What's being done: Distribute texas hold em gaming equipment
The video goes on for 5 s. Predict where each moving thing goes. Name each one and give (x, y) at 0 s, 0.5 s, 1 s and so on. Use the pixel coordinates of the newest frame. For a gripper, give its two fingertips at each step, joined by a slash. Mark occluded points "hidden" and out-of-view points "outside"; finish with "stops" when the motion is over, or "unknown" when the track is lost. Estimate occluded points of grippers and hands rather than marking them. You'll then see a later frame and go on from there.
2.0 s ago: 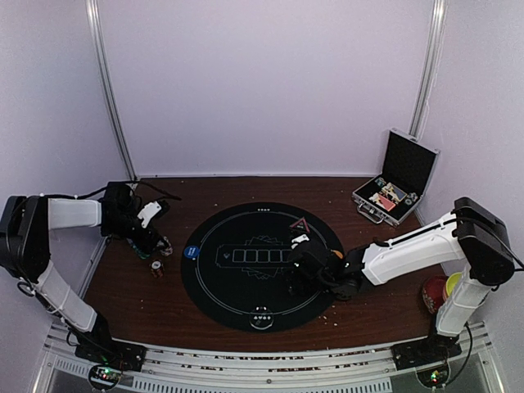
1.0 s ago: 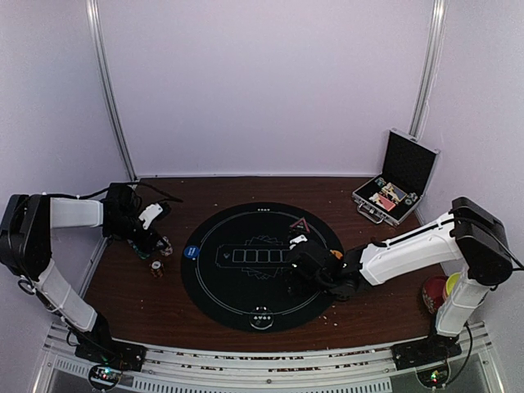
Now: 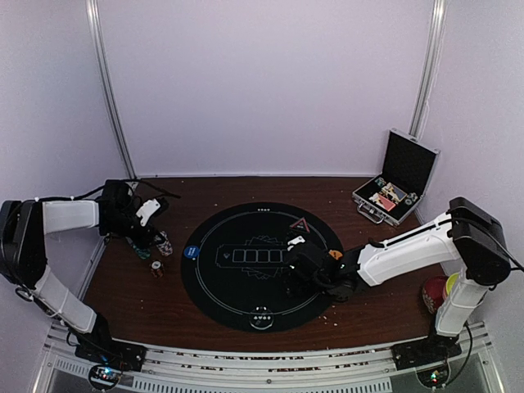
blue and white poker chips: (161, 237) (175, 218) (197, 230) (197, 236) (195, 240) stops
left gripper: (157, 243)/(163, 234) (172, 223)/(177, 214) (194, 235)/(199, 226) (194, 241)/(199, 232) (192, 245)/(198, 236) (192, 245)/(199, 235) (192, 245)/(200, 234) (170, 220)/(185, 207) (149, 237)/(163, 225) (152, 247)/(164, 236) (157, 251)/(166, 241)

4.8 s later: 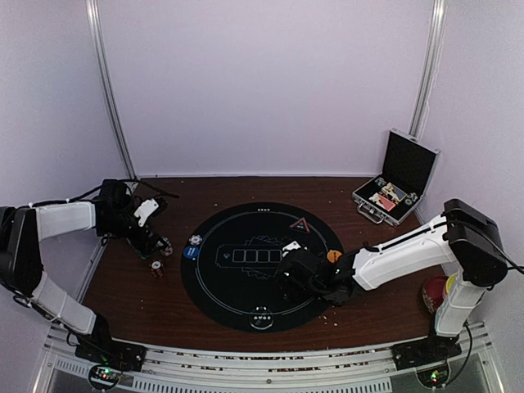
blue and white poker chips: (163, 243) (163, 243) (163, 243) (163, 243) (163, 243) (163, 242) (162, 236) (188, 261) (217, 294) (229, 316) (236, 316)
left gripper: (156, 251)/(166, 241) (159, 251)/(166, 242) (160, 250)/(166, 242) (160, 250)/(166, 242) (160, 249)/(166, 241) (159, 248)/(165, 240) (158, 241)/(163, 233) (183, 267)/(191, 257) (210, 300)/(220, 289) (223, 321)/(234, 311) (230, 321)/(242, 311)
right gripper: (286, 300)/(278, 284) (285, 300)/(278, 285) (284, 300)/(277, 285) (284, 300)/(277, 285) (284, 300)/(277, 285) (284, 300)/(277, 285) (284, 300)/(277, 285) (288, 296)/(281, 280) (293, 291)/(286, 275) (297, 286)/(291, 269) (297, 286)/(291, 269)

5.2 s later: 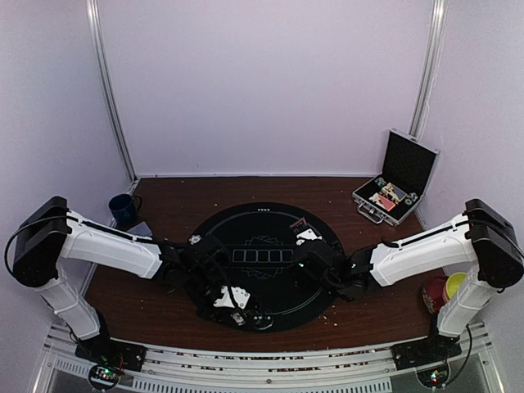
left gripper: (232, 322)/(244, 312) (232, 322)/(245, 312) (232, 322)/(246, 312) (210, 304)/(224, 293) (177, 276)/(190, 263) (143, 247)/(156, 234) (137, 249)/(151, 235) (144, 255)/(158, 241) (152, 253)/(164, 242) (158, 252)/(166, 243) (160, 251)/(167, 243)

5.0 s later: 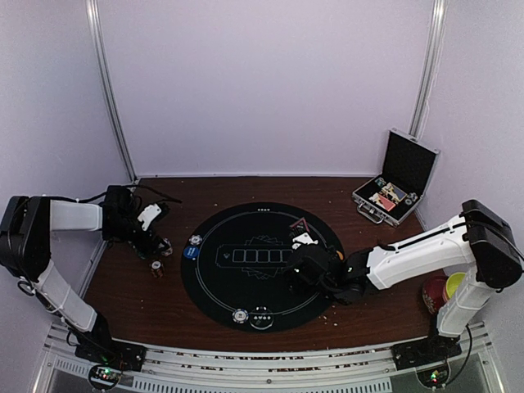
blue and white poker chips: (165, 245) (165, 245) (165, 245) (165, 245) (166, 238) (202, 237) (235, 245) (250, 259) (261, 270) (262, 275) (263, 278)
blue and white poker chip: (165, 246) (165, 246) (165, 246) (165, 246) (167, 246) (175, 253) (180, 258) stops
left gripper: (160, 251)/(167, 243) (160, 251)/(167, 243) (161, 251)/(167, 243) (161, 251)/(167, 243) (162, 245)/(168, 237) (199, 243)/(203, 234) (231, 251)/(236, 240) (246, 264)/(251, 254) (243, 272)/(249, 262) (196, 265)/(206, 254) (173, 264)/(184, 253)
right gripper: (292, 291)/(285, 274) (292, 291)/(285, 274) (292, 291)/(285, 274) (292, 291)/(285, 274) (292, 291)/(285, 275) (302, 275)/(299, 258) (311, 263)/(310, 246) (313, 263)/(311, 245) stops

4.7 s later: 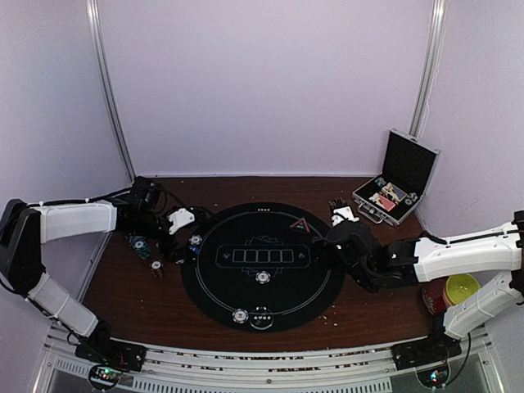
blue and white poker chip: (180, 258) (180, 258) (180, 258) (180, 258) (180, 258) (180, 258) (180, 258) (180, 258) (194, 258) (213, 260) (264, 273)
left gripper: (174, 261)/(186, 251) (173, 266)/(183, 255) (173, 267)/(182, 256) (174, 266)/(182, 256) (174, 265)/(183, 255) (175, 265)/(183, 255) (176, 264)/(182, 255) (176, 264)/(182, 255) (190, 264)/(196, 254) (209, 265)/(215, 255) (261, 278)/(265, 268)

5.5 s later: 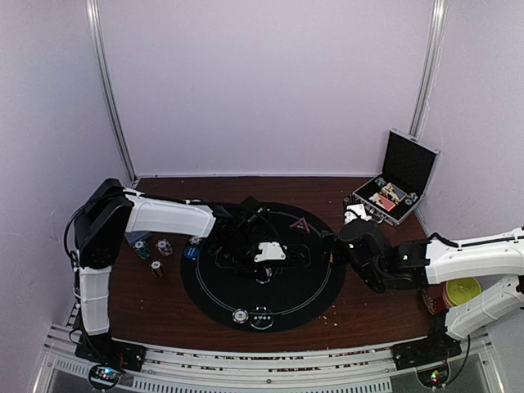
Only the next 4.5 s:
left gripper: (263, 279)/(268, 268) (248, 265)/(255, 253) (218, 241)/(229, 228) (189, 248)/(200, 237) (161, 257)/(174, 247) stops
right gripper: (324, 253)/(324, 236) (315, 260)/(314, 242) (302, 269)/(300, 252) (282, 283)/(272, 267) (262, 298)/(244, 281) (263, 294)/(246, 277) (265, 289)/(249, 273) (266, 288)/(250, 273) (267, 287)/(251, 273) (269, 286)/(254, 271)

